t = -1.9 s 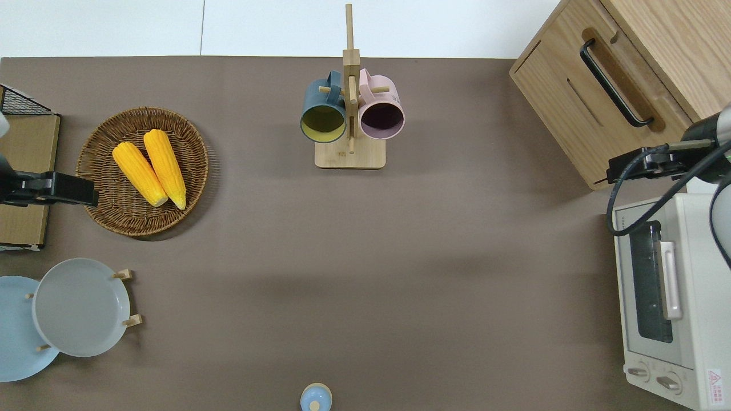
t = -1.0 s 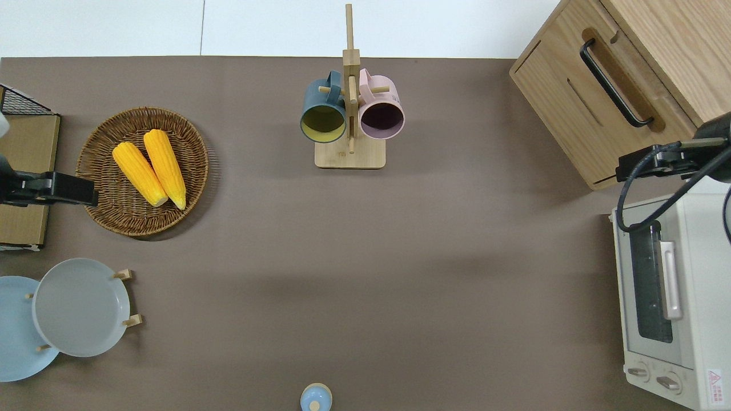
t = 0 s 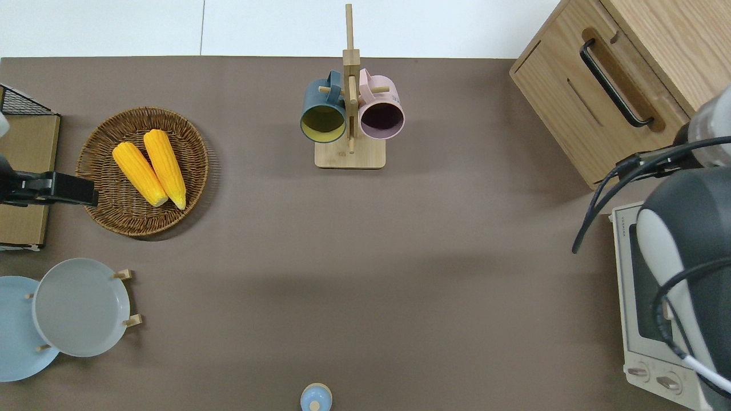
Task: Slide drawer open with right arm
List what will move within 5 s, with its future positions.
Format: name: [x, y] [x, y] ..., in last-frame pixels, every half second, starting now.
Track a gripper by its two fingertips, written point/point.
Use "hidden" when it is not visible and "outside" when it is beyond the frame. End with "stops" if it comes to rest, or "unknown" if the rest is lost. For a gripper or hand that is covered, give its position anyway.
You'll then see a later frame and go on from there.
wooden drawer with black handle: [694, 43] [694, 43] [694, 43] [694, 43] [694, 43] [694, 43] [694, 43] [694, 43] [688, 47] [676, 54] [653, 67]
small green carton: hidden hidden hidden hidden hidden hidden hidden hidden hidden [651, 84] [631, 96]
robot's right gripper: [711, 160]/[638, 173] [730, 136]/[653, 161] [709, 101]/[639, 136] [686, 86]/[628, 119] [650, 76]/[605, 107] [639, 64]/[601, 94] [636, 59]/[602, 88] [622, 68]/[610, 78] [618, 71]/[611, 76] [602, 81]/[596, 86] [577, 95]/[572, 100]

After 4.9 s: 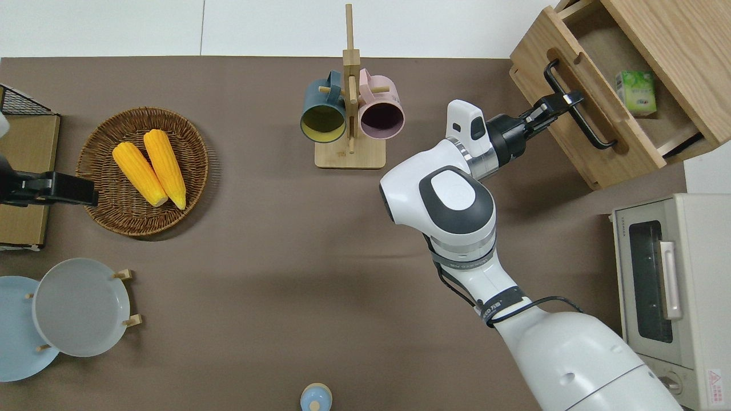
wooden drawer with black handle: [659, 64] [638, 77] [619, 88] [600, 99] [580, 111] [569, 118] stops
small green carton: [636, 92] [616, 104] [599, 114] [580, 126] [561, 138] [551, 145] stops
robot's right gripper: [583, 91]/[578, 96] [560, 104]/[555, 109] [540, 117]/[536, 121] [520, 128]/[517, 132] [498, 143]/[495, 147] [486, 151]/[483, 154] [486, 151]/[482, 155] [482, 148]/[468, 163] [473, 156]/[456, 171] [461, 172]/[432, 186] [479, 177]/[437, 189]

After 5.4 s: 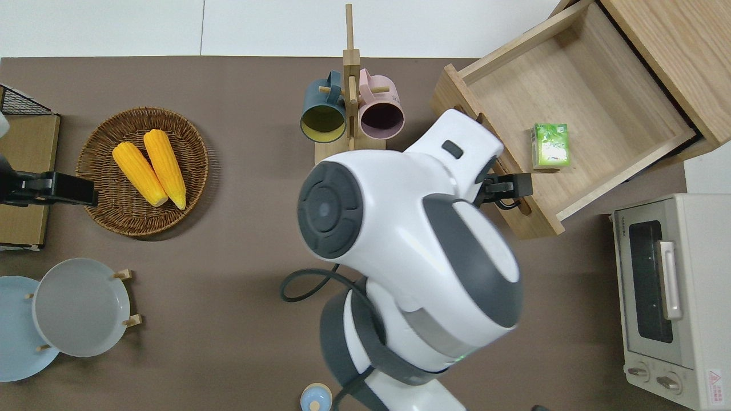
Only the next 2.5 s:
robot's right gripper: [516, 184]/[457, 190] [565, 187]/[496, 183] [635, 176]/[565, 173] [680, 172]/[613, 174] [698, 177]/[635, 178] [691, 176]/[629, 177]

